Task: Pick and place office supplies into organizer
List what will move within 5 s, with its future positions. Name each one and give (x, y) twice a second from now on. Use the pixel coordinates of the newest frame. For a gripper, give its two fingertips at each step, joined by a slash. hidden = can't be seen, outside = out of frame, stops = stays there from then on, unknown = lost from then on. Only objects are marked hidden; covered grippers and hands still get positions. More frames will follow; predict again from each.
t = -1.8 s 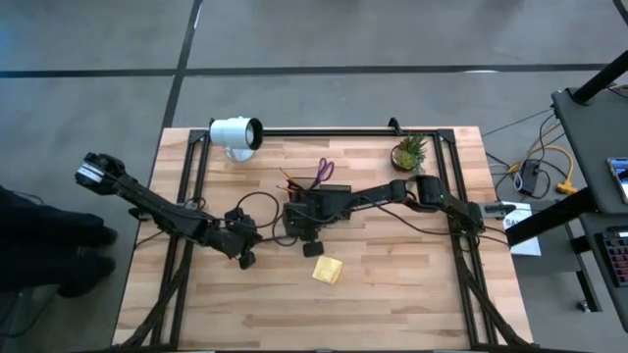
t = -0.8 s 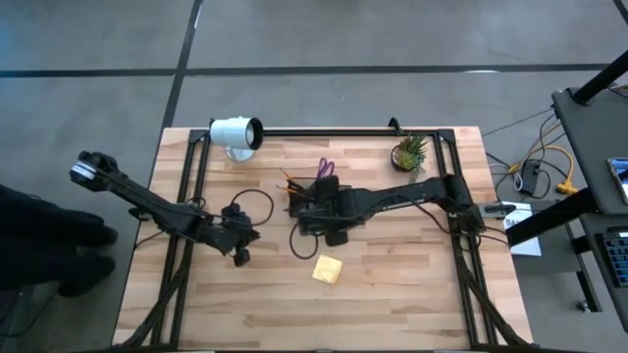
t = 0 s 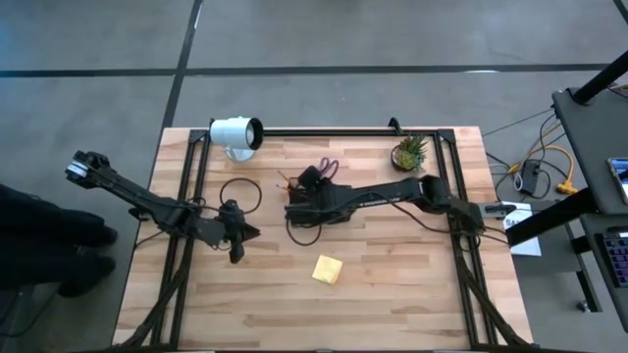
yellow sticky note pad: (327, 270) (327, 270) hidden hidden (327, 270) (326, 270) (323, 255) hidden hidden hidden (333, 205)
robot's left gripper: (260, 232)/(260, 233) (259, 232)/(259, 234) (260, 223)/(260, 225) (268, 232)/(268, 234) (273, 233)/(273, 235) (272, 233)/(272, 235) (272, 233)/(272, 235) (272, 232)/(272, 234) stops
robot's right gripper: (328, 181)/(327, 180) (312, 185)/(312, 184) (312, 225)/(312, 223) (333, 285)/(333, 281) (335, 287)/(332, 274) (330, 280)/(328, 274) (321, 255)/(321, 254) (328, 215)/(328, 215) (327, 209)/(327, 208) (331, 212)/(331, 206) (329, 230)/(331, 219)

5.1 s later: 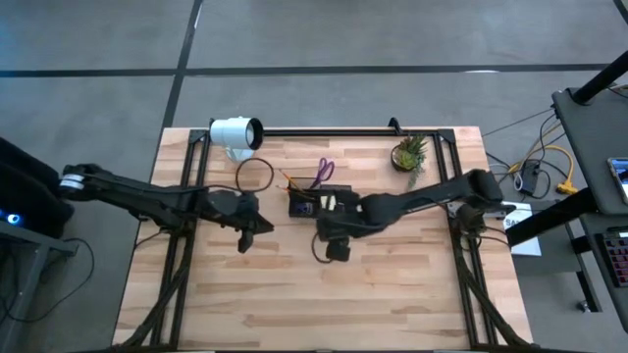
robot's left gripper: (273, 226)/(273, 228) (251, 227)/(251, 228) (238, 221)/(236, 223) (214, 209)/(212, 211) (218, 217)/(217, 218) (230, 224)/(229, 226) (230, 223)/(229, 225) (230, 223)/(229, 224) (230, 223)/(229, 224) (233, 224)/(232, 225) (218, 215)/(216, 217)
robot's right gripper: (329, 231)/(331, 220) (320, 235)/(323, 224) (327, 219)/(327, 211) (352, 209)/(352, 202) (365, 201)/(361, 193) (371, 201)/(368, 194) (377, 202)/(373, 195) (382, 201)/(378, 194) (386, 201)/(382, 193) (384, 202)/(381, 197) (384, 202)/(381, 198)

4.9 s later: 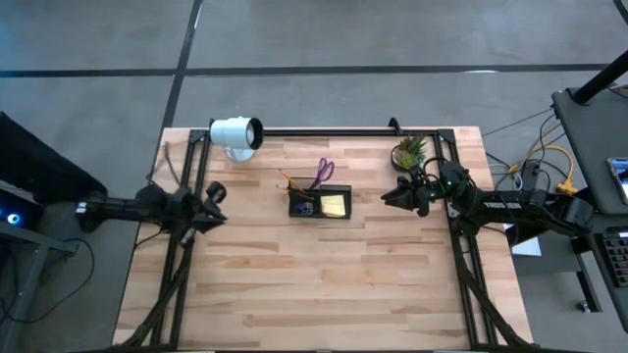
robot's left gripper: (228, 221)/(227, 222) (237, 227)/(236, 229) (245, 230)/(244, 231) stops
robot's right gripper: (384, 202)/(381, 198) (383, 211)/(382, 209) (383, 212)/(382, 210) (388, 210)/(385, 206) (431, 250)/(419, 244) (473, 280)/(458, 276) (404, 238)/(399, 228) stops

